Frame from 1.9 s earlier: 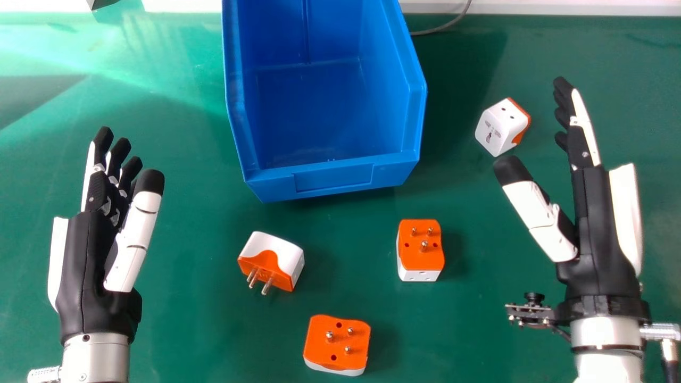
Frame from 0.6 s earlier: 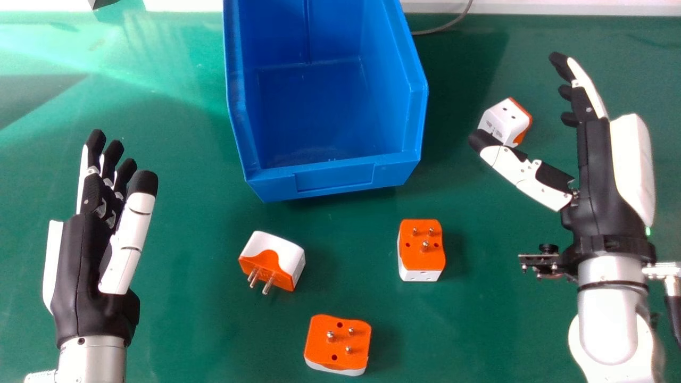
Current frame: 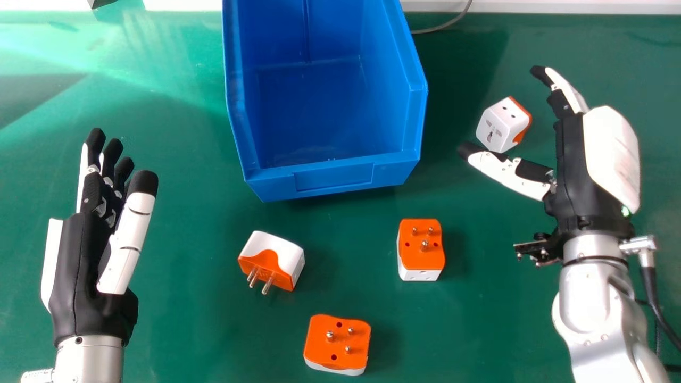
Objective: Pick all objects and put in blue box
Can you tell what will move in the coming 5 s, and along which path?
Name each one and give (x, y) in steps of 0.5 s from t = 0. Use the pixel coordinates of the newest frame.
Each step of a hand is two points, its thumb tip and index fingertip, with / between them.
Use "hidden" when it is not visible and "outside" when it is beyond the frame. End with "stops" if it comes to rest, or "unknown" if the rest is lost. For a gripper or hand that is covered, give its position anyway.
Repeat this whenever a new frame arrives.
right robot hand: (463, 149)/(534, 70) (461, 153)/(529, 82) (471, 145)/(540, 83) (478, 144)/(547, 87) (479, 150)/(546, 92) (477, 143)/(539, 84) (479, 143)/(538, 84) (482, 147)/(537, 98) (478, 147)/(529, 103) (475, 149)/(525, 103) (486, 148)/(526, 102)

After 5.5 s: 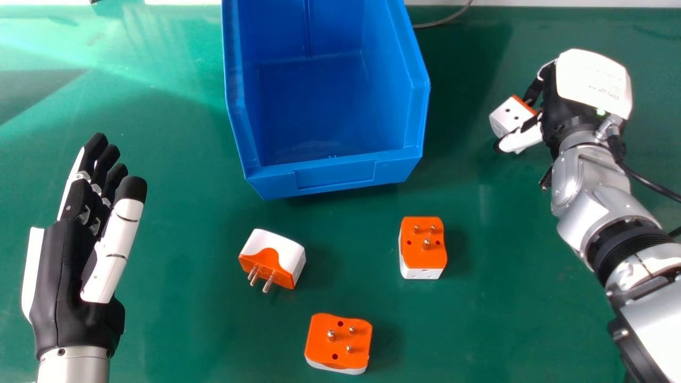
white and orange plug adapter: (513, 120) (513, 116) (509, 113) (513, 106) (517, 99) (514, 123) (511, 148) (502, 168) (453, 167) (398, 165) (349, 170)
right robot hand: (498, 147)/(527, 100) (502, 144)/(524, 95) (498, 141)/(519, 90) (501, 136)/(521, 83) (504, 130)/(524, 76) (500, 157)/(520, 96) (496, 184)/(517, 117) (487, 207)/(507, 134) (441, 209)/(454, 127) (389, 210)/(396, 121) (343, 216)/(344, 125)

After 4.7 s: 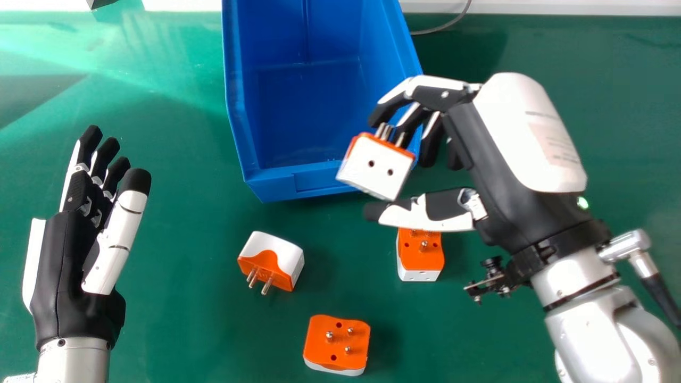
white and orange plug adapter: (377, 166) (330, 173) (303, 142) (299, 111) (298, 103) (292, 122) (296, 121) (306, 123) stops
left robot hand: (139, 173)/(95, 129) (140, 170)/(96, 127) (142, 168)/(98, 124) (144, 166)/(97, 121) (144, 163)/(96, 119) (148, 162)/(98, 116) (149, 161)/(99, 115) (147, 163)/(100, 118) (149, 168)/(102, 125) (148, 171)/(100, 129) (147, 174)/(103, 131)
right robot hand: (368, 212)/(375, 120) (327, 219)/(323, 129) (301, 187)/(298, 104) (297, 152)/(295, 77) (300, 140)/(295, 72) (300, 155)/(290, 90) (302, 154)/(294, 89) (314, 155)/(306, 93) stops

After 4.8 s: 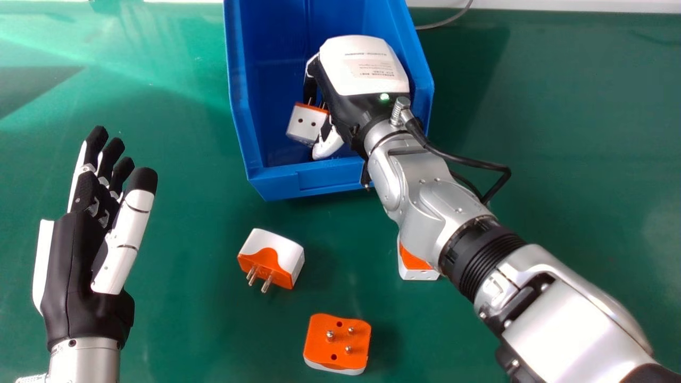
white and orange plug adapter: (308, 123) (305, 119) (306, 121) (309, 127) (285, 112) stops
left robot hand: (147, 172)/(101, 130) (147, 176)/(105, 133) (143, 173)/(101, 131) (145, 173)/(102, 131) (145, 173)/(103, 131) (145, 173)/(103, 131) (146, 172)/(103, 130) (151, 169)/(108, 125) (156, 167)/(103, 122) stops
right robot hand: (315, 155)/(309, 95) (313, 151)/(305, 90) (315, 153)/(308, 93) (314, 159)/(312, 98) (280, 146)/(297, 51) (278, 146)/(295, 50) (273, 127)/(283, 19) (295, 126)/(276, 6) (298, 173)/(279, 49) (321, 227)/(315, 90) (344, 280)/(351, 131)

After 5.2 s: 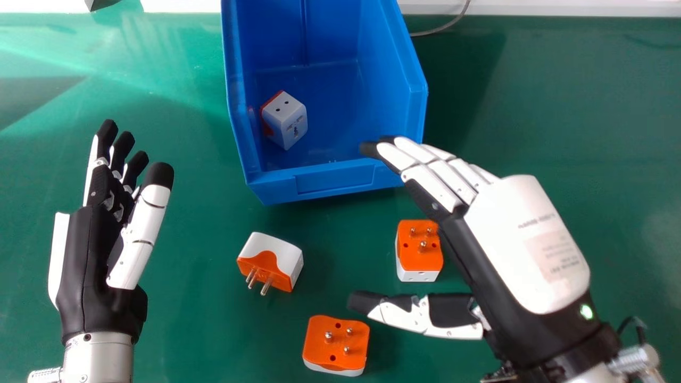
white and orange plug adapter: (420, 250) (420, 250) (420, 250) (420, 250) (420, 250) (420, 250) (420, 250) (420, 250) (418, 245) (416, 240) (414, 235)
left robot hand: (162, 167)/(111, 123) (159, 164)/(107, 122) (157, 162)/(104, 120) (158, 162)/(104, 119) (158, 162)/(105, 119) (156, 161)/(104, 120) (155, 162)/(102, 119) (154, 156)/(102, 112) (154, 154)/(104, 110) (150, 151)/(105, 107) (144, 147)/(105, 105)
right robot hand: (353, 301)/(365, 148) (385, 294)/(407, 164) (401, 294)/(421, 187) (409, 290)/(425, 197) (402, 282)/(419, 194) (398, 282)/(415, 187) (410, 309)/(418, 205) (416, 302)/(421, 203) (409, 281)/(415, 188) (409, 276)/(414, 189) (411, 273)/(413, 191)

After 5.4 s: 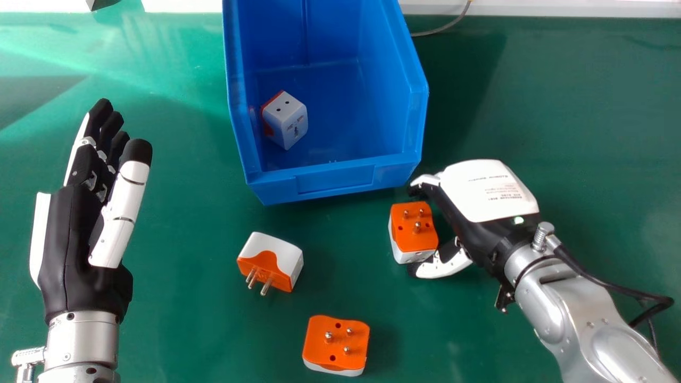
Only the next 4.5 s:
white and orange plug adapter: (413, 232) (415, 233) (415, 241) (419, 246) (419, 267) (413, 281) (396, 264) (363, 215) (329, 174) (312, 147)
left robot hand: (140, 144)/(105, 103) (141, 141)/(107, 100) (140, 138)/(104, 97) (139, 138)/(102, 97) (140, 138)/(105, 98) (144, 139)/(111, 98) (150, 141)/(115, 98) stops
right robot hand: (412, 270)/(413, 194) (419, 275)/(418, 199) (421, 274)/(415, 207) (425, 281)/(422, 212) (428, 306)/(422, 230) (421, 323)/(414, 243) (405, 311)/(396, 220) (375, 264)/(361, 168) (343, 220)/(324, 127) (327, 194)/(308, 101)

